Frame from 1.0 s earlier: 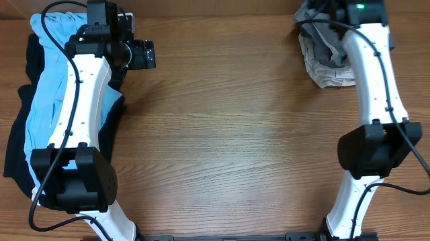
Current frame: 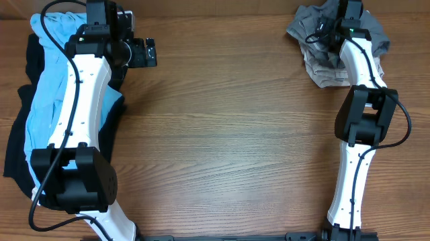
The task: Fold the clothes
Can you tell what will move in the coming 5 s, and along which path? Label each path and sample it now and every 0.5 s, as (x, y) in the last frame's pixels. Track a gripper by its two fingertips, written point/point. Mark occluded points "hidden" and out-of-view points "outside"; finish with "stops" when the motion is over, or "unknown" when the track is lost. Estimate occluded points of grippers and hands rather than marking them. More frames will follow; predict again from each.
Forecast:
robot's left gripper: (123, 58)/(155, 54) (123, 58)/(155, 54) (123, 58)/(155, 54) (123, 58)/(155, 54) (123, 58)/(155, 54) (122, 58)/(155, 54) (123, 58)/(155, 54) (122, 58)/(155, 54) (122, 58)/(155, 54) (119, 56)/(152, 52) (75, 43)/(127, 50)
robot's right gripper: (323, 29)/(350, 38) outside/(390, 4) outside (332, 7)/(366, 19) (323, 52)/(366, 48) (306, 125)/(343, 117) (305, 133)/(341, 128) (306, 137)/(341, 134) stops

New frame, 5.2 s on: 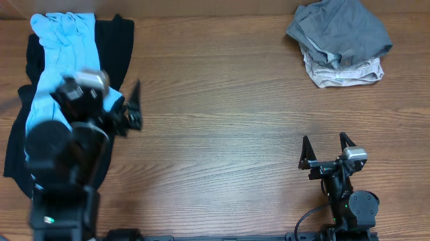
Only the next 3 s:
robot's left gripper: (91, 74)/(139, 83) (117, 122)/(156, 130) (121, 136)/(158, 143) stops

